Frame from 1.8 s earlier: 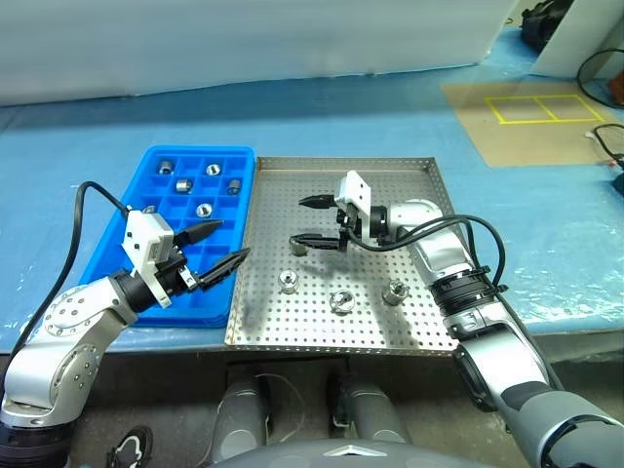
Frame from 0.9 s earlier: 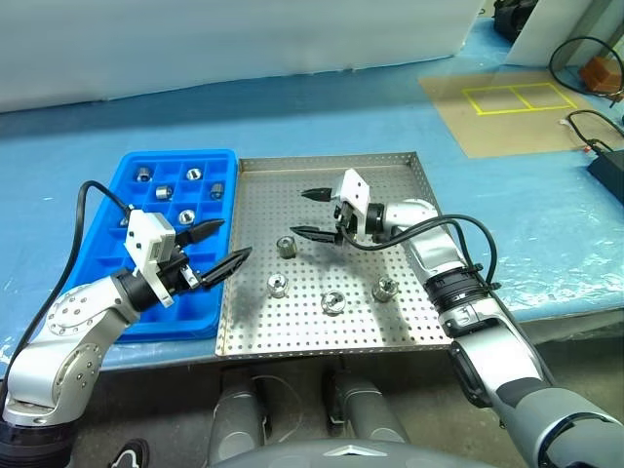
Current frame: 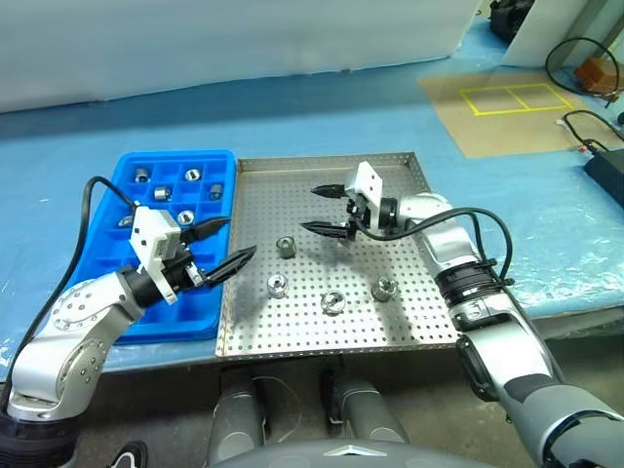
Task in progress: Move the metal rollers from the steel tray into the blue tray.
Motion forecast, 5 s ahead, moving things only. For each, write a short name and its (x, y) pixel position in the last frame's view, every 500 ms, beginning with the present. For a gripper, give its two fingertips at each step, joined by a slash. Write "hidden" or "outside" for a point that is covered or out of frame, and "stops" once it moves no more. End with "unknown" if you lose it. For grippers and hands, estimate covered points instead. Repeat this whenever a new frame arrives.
metal roller: (286, 247) (286, 247) (283, 247) (277, 247) (271, 249) (234, 251) (157, 255) (128, 247) (99, 239) (123, 240) (135, 247)
metal roller: (278, 285) (278, 285) (275, 285) (270, 286) (265, 288) (262, 289) (273, 286) (285, 285) (296, 283) stops
metal roller: (332, 302) (332, 302) (331, 301) (326, 301) (321, 300) (319, 301) (329, 302) (340, 304) (351, 307) stops
metal roller: (346, 232) (346, 231) (343, 230) (336, 230) (330, 230) (327, 231) (340, 232) (354, 234) (369, 236) stops
metal roller: (384, 289) (384, 289) (381, 287) (376, 285) (370, 283) (368, 283) (381, 287) (392, 292) (403, 298) stops
left gripper: (230, 218)/(257, 246) (251, 193)/(270, 222) (274, 218)/(280, 247) (280, 233)/(285, 263) (279, 241)/(282, 266) (244, 241)/(247, 263) (166, 239)/(175, 263) (129, 233)/(148, 248) (91, 226)/(121, 233) (111, 231)/(143, 235) (124, 237)/(157, 241)
right gripper: (310, 190)/(300, 224) (324, 196)/(316, 231) (327, 204)/(317, 238) (330, 205)/(317, 239) (327, 204)/(313, 237) (302, 199)/(292, 235) (253, 189)/(251, 231) (242, 182)/(242, 227) (230, 176)/(234, 222) (233, 173)/(236, 220) (237, 174)/(239, 220)

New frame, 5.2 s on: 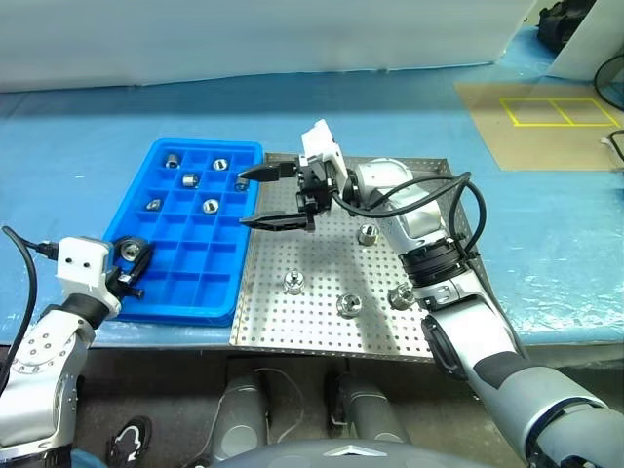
metal roller: (131, 251) (120, 256) (128, 254) hidden hidden hidden (88, 286) (73, 297) (70, 301) hidden hidden
metal roller: (293, 283) (293, 283) (294, 282) (295, 280) (283, 281) (271, 285) (262, 290) (256, 292) (254, 287) (236, 226) (133, 225)
metal roller: (348, 305) (348, 305) (348, 305) (349, 303) (337, 302) (327, 299) (320, 299) (311, 298) (309, 298) (314, 299) (341, 302)
metal roller: (367, 234) (367, 234) (367, 234) (368, 233) (355, 230) (340, 229) (330, 231) (318, 229) (315, 229) (323, 228) (358, 232)
metal roller: (401, 296) (401, 296) (401, 296) (402, 296) (390, 289) (378, 285) (370, 283) (360, 280) (357, 279) (363, 280) (393, 292)
left gripper: (121, 239)/(154, 244) (108, 244)/(140, 247) (107, 235)/(153, 242) (186, 185)/(225, 213) (263, 230)/(277, 270) (279, 260)/(282, 303) (282, 277)/(282, 319) (266, 282)/(268, 316) (262, 279)/(266, 304) (231, 214)/(243, 236) (122, 214)/(152, 228)
right gripper: (238, 175)/(239, 220) (237, 174)/(238, 220) (241, 173)/(242, 219) (263, 171)/(261, 215) (306, 186)/(299, 225) (319, 188)/(307, 224) (320, 185)/(305, 220) (318, 183)/(302, 218) (314, 182)/(299, 218) (289, 182)/(278, 220) (219, 169)/(221, 218)

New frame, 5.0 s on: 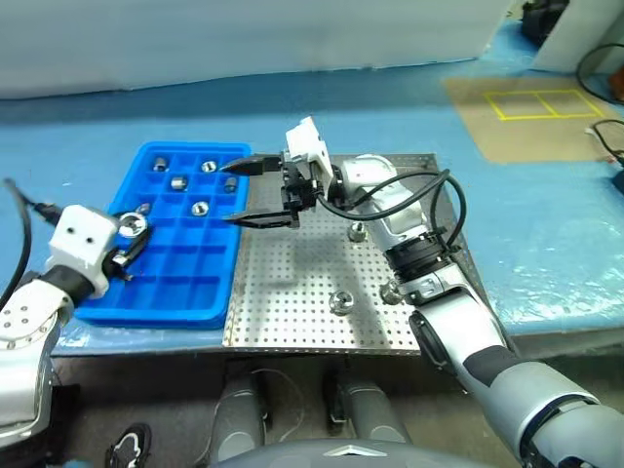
metal roller: hidden (153, 239) hidden hidden hidden hidden hidden (109, 266) (85, 289) (87, 294) (81, 302)
metal roller: (133, 225) (137, 229) (150, 235) (159, 220) (172, 217) (185, 217) hidden (145, 241) (122, 260) (123, 265) (117, 271)
metal roller: (341, 302) (361, 304) (360, 303) (356, 302) (357, 302) (357, 302) (352, 301) (334, 300) (319, 298) (323, 302) (350, 323)
metal roller: (358, 232) hidden hidden (374, 235) (375, 235) (375, 235) (371, 232) (348, 228) (327, 226) (329, 228) (323, 228)
metal roller: hidden hidden hidden hidden hidden hidden hidden (396, 228) (375, 219) (376, 220) (371, 218)
metal roller: (393, 292) hidden (412, 300) (408, 299) (409, 298) (409, 298) (406, 294) (387, 287) (368, 280) (369, 282) (364, 280)
left gripper: (122, 214)/(152, 228) (124, 218)/(155, 228) (137, 226)/(165, 232) (145, 213)/(173, 220) (157, 209)/(186, 216) (154, 204)/(195, 214) (250, 200)/(274, 231) (306, 236)/(311, 274) (317, 263)/(320, 299) (327, 273)/(325, 306) (329, 272)/(327, 304)
right gripper: (219, 169)/(221, 218) (209, 181)/(217, 233) (217, 177)/(223, 227) (225, 177)/(228, 225) (228, 177)/(230, 225) (230, 178)/(232, 225) (277, 175)/(275, 219) (363, 216)/(351, 245) (358, 222)/(347, 258) (353, 231)/(344, 269) (353, 228)/(342, 266)

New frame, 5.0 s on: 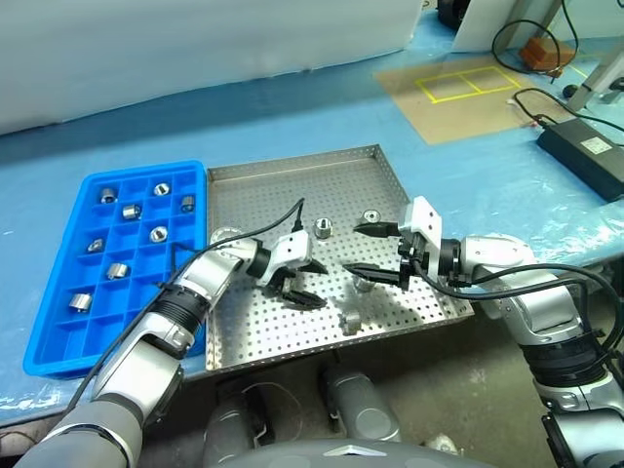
metal roller: (81, 302) (75, 306) (75, 306) (75, 306) (77, 304) (74, 306) (71, 309) hidden (114, 271) (159, 240) (158, 240)
metal roller: (117, 271) (113, 274) (113, 274) (113, 273) (114, 272) (111, 274) (109, 276) hidden hidden (195, 221) (194, 222)
metal roller: (350, 323) (350, 327) (351, 328) (351, 327) (352, 327) (350, 327) (348, 327) (354, 327) (370, 332) (397, 345) (395, 346)
metal roller: (323, 228) (320, 228) (321, 228) (328, 228) (330, 226) (328, 226) (320, 220) (255, 210) (182, 223) (149, 279) (146, 276)
metal roller: (364, 280) (362, 280) (363, 281) (363, 280) (364, 280) (362, 280) (360, 280) (368, 280) (389, 287) (421, 303) (421, 304)
left gripper: (329, 272)/(327, 304) (321, 262)/(323, 290) (293, 188)/(306, 210) (308, 198)/(325, 226) (324, 198)/(344, 226) (327, 208)/(348, 231) (320, 211)/(337, 227) (260, 198)/(278, 218) (182, 209)/(206, 226) (133, 271)/(172, 274) (130, 268)/(165, 271)
right gripper: (353, 228)/(342, 266) (353, 227)/(341, 264) (347, 226)/(337, 263) (346, 225)/(336, 261) (347, 226)/(337, 262) (348, 228)/(337, 264) (345, 226)/(333, 262) (311, 215)/(303, 254) (268, 201)/(267, 243) (251, 201)/(261, 247) (253, 204)/(265, 251)

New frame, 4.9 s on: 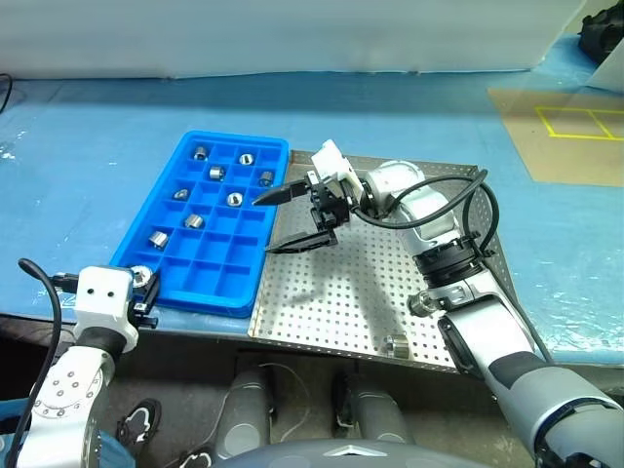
metal roller: (159, 240) (155, 241) hidden hidden (127, 254) (131, 252) (121, 258) (134, 250) (149, 240) hidden hidden
metal roller: (195, 221) (191, 223) hidden hidden (163, 233) (167, 232) (157, 236) hidden (188, 219) stops
metal roller: (396, 346) (394, 345) (388, 341) (381, 336) (376, 333) (378, 332) (370, 330) hidden hidden hidden (391, 339)
metal roller: (140, 278) (169, 269) hidden hidden hidden hidden hidden hidden hidden hidden hidden
metal roller: hidden hidden hidden hidden (416, 228) (417, 227) (353, 213) (280, 202) (237, 202) (236, 212) (246, 224)
metal roller: (421, 304) (419, 302) (412, 297) (405, 293) (399, 289) (400, 288) (393, 285) hidden hidden hidden hidden
left gripper: (125, 270)/(159, 273) (149, 260)/(187, 262) (201, 236)/(234, 248) (253, 212)/(282, 233) (287, 198)/(312, 226) (282, 200)/(308, 228) (250, 222)/(275, 252) (199, 223)/(231, 250) (152, 226)/(195, 246) (166, 220)/(208, 240) (196, 212)/(233, 235)
right gripper: (252, 204)/(264, 251) (257, 206)/(268, 253) (313, 204)/(313, 241) (368, 203)/(357, 230) (403, 205)/(385, 227) (403, 213)/(392, 229) (335, 203)/(329, 221) (260, 191)/(254, 212) (221, 190)/(214, 210) (216, 179)/(208, 204) (218, 165)/(212, 197)

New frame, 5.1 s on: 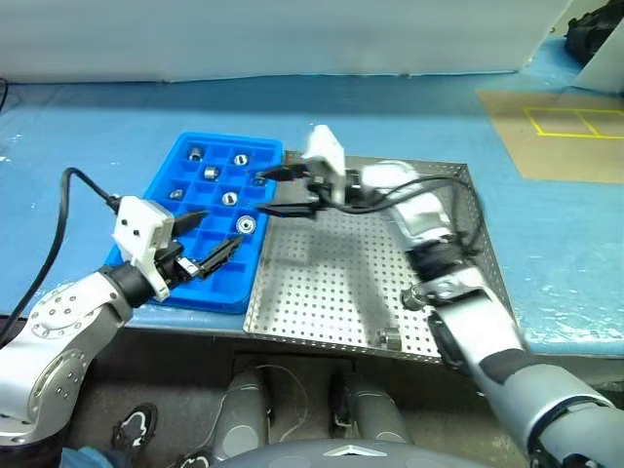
metal roller: hidden (131, 252) hidden hidden (127, 255) (123, 258) (121, 260) (127, 256) (140, 246) (149, 241) (149, 241)
metal roller: hidden (165, 232) (163, 234) (163, 234) (163, 234) (159, 237) (157, 238) (163, 235) (176, 226) (185, 222) (184, 222)
metal roller: (389, 338) (374, 333) (372, 331) (372, 331) (372, 331) (370, 331) (368, 331) (372, 332) (381, 335) (386, 337) (386, 337)
metal roller: (246, 224) (227, 232) hidden hidden (225, 231) (222, 232) (220, 234) (225, 232) (236, 228) (245, 224) hidden
metal roller: (413, 297) (397, 290) (399, 298) (400, 299) (401, 300) (394, 293) (381, 284) (315, 246) (240, 216) (239, 243) (219, 270)
left gripper: (209, 213)/(244, 236) (256, 215)/(282, 245) (272, 235)/(291, 268) (270, 239)/(289, 272) (267, 244)/(286, 276) (261, 248)/(281, 280) (250, 253)/(268, 286) (203, 240)/(227, 272) (159, 224)/(194, 251) (158, 244)/(199, 267) (176, 261)/(213, 286)
right gripper: (255, 175)/(254, 208) (376, 218)/(372, 245) (380, 256)/(380, 285) (389, 263)/(390, 291) (398, 270)/(399, 297) (395, 277)/(398, 304) (382, 271)/(381, 295) (313, 234)/(312, 258) (238, 204)/(236, 231) (241, 229)/(237, 254) (222, 256)/(216, 283)

